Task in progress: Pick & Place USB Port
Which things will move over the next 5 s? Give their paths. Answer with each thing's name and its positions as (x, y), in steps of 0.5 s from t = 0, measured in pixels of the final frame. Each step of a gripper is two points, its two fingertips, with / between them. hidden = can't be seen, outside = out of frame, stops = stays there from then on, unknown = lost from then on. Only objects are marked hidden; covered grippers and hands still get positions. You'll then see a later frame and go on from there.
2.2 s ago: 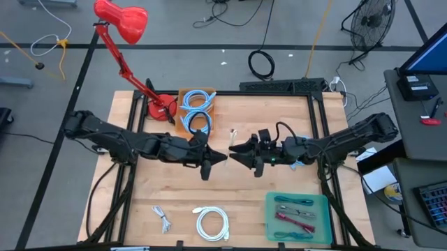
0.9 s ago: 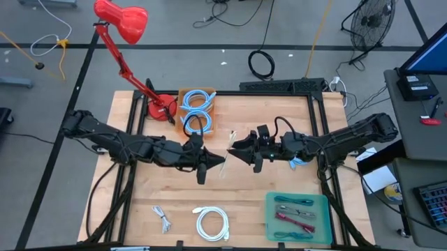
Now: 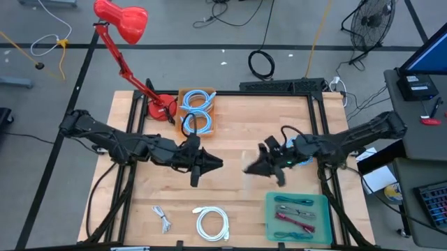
thin white cable bundle: (246, 170) (302, 215) (302, 227) (298, 232) stops
robot's left gripper: (224, 161)/(224, 165) (221, 160)/(222, 164) (220, 162)/(221, 164) (220, 161)/(221, 164) (173, 179)/(176, 181) (158, 216)/(161, 217) (166, 228)/(170, 228) (169, 221)/(173, 221) (175, 219)/(178, 219) (211, 202)/(214, 204) (217, 204)/(218, 208)
robot's right gripper: (244, 170)/(244, 170) (297, 212)/(297, 212) (296, 232)/(295, 232) (295, 230)/(295, 224) (276, 209)/(277, 202) (262, 176)/(264, 170) (259, 178)/(259, 171) (267, 191)/(264, 183) (268, 192)/(265, 184) (268, 192)/(265, 184) (266, 189)/(264, 181)

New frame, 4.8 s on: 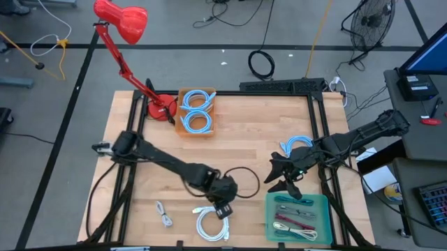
white coiled cable: (212, 224) (212, 224) (212, 224) (212, 224) (212, 224) (219, 195) (201, 134) (194, 108) (194, 104) (191, 113) (190, 119)
robot's left gripper: (223, 203)/(225, 206) (216, 204)/(215, 210) (212, 198)/(211, 210) (216, 204)/(216, 215) (213, 208)/(216, 217) (210, 186)/(210, 187) (188, 122)/(189, 122) (183, 99)/(183, 99) (182, 93)/(183, 94) (192, 108)/(192, 108) (185, 110)/(185, 111)
robot's right gripper: (268, 191)/(265, 184) (264, 184)/(263, 176) (262, 181)/(262, 174) (262, 181)/(262, 174) (264, 185)/(263, 177) (271, 186)/(270, 178) (269, 163)/(269, 155) (264, 143)/(266, 137) (261, 136)/(264, 131) stops

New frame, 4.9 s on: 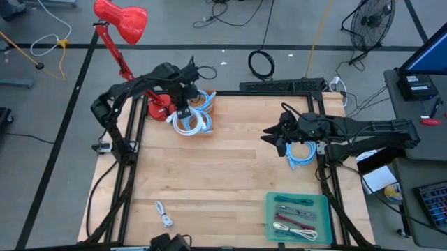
white coiled cable: (188, 121) (196, 114) (202, 127) (221, 131) (220, 140) (230, 141) (237, 132) (243, 110) (260, 74) (277, 62) (275, 64)
robot's left gripper: (183, 111)/(183, 112) (191, 105)/(191, 106) (198, 119)/(198, 120) (223, 113)/(223, 114) (222, 122)/(222, 124) (231, 125)/(231, 126) (236, 118)/(236, 119) (220, 103)/(225, 108) (215, 98)/(216, 99) (245, 82)/(245, 83) (255, 72)/(251, 81)
robot's right gripper: (261, 137)/(264, 132) (261, 137)/(264, 131) (261, 136)/(263, 132) (237, 139)/(239, 137) (235, 134)/(236, 133) (234, 133)/(235, 132) (234, 135)/(234, 134) (234, 119)/(234, 119) (266, 64)/(266, 64) (283, 67)/(283, 66) (276, 69)/(276, 69)

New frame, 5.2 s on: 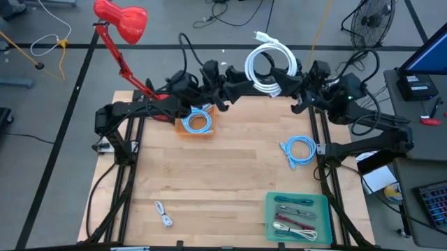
white coiled cable: (270, 66) (257, 85) (243, 104) (237, 117) (248, 97) (269, 65) (277, 53) (278, 56) (272, 63) (258, 76) (258, 74)
robot's left gripper: (256, 72)/(253, 81) (257, 82)/(256, 83) (232, 101)/(232, 102) (226, 123)/(225, 123) (211, 81)/(212, 83) (208, 66)/(210, 69) (250, 65)/(249, 69) (254, 64)/(252, 70) (244, 65)/(248, 69) (241, 76)/(248, 76) (245, 75)/(250, 75)
robot's right gripper: (273, 70)/(273, 70) (266, 81)/(265, 79) (259, 112)/(256, 109) (243, 128)/(242, 127) (243, 115)/(243, 114) (268, 70)/(268, 69) (269, 65)/(268, 64) (271, 66)/(271, 65) (266, 71)/(267, 70) (251, 84)/(252, 83) (255, 78)/(256, 77)

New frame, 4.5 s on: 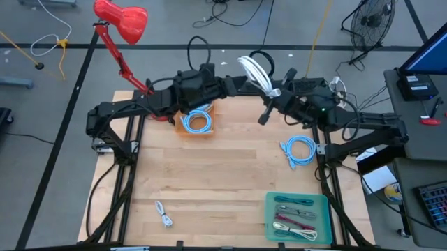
white coiled cable: (258, 76) (258, 74) (258, 72) (253, 70) (247, 68) (240, 67) (210, 95) (195, 111) (196, 115) (197, 118) (196, 120)
robot's left gripper: (241, 76)/(248, 76) (245, 75)/(250, 75) (247, 76)/(252, 76) (250, 74)/(255, 72) (252, 74)/(254, 73) (241, 74)/(242, 74) (191, 111)/(193, 110) (194, 119)/(196, 119) (190, 121)/(192, 120) (189, 127)/(190, 125) (187, 130)/(188, 128)
robot's right gripper: (251, 84)/(252, 83) (255, 78)/(256, 77) (254, 79)/(255, 78) (251, 82)/(251, 81) (251, 81)/(252, 80) (255, 95)/(258, 90) (273, 113)/(278, 104) (284, 126)/(286, 116) (285, 136)/(287, 126) stops

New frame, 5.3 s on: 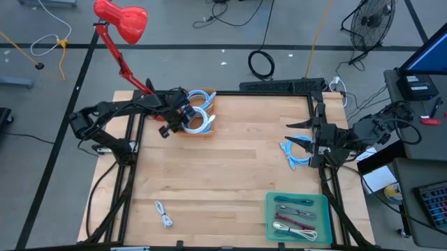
blue coiled cable: (300, 151) (300, 151) (300, 151) (300, 151) (300, 151) (300, 151) (300, 151) (300, 151) (300, 151) (301, 151) (285, 150)
robot's left gripper: (184, 132)/(187, 130) (188, 133)/(192, 130) (183, 136)/(188, 133) (179, 134)/(187, 130) (201, 112)/(208, 109) (219, 120)/(225, 121) (221, 131)/(226, 136) (221, 143)/(225, 149) stops
robot's right gripper: (285, 136)/(286, 127) (285, 136)/(286, 127) (285, 137)/(286, 127) (285, 137)/(286, 127) (286, 135)/(288, 126) (297, 141)/(299, 134) (282, 163)/(285, 159) (288, 155)/(294, 152) (290, 154)/(297, 149) (289, 159)/(295, 155) (280, 161)/(281, 160)

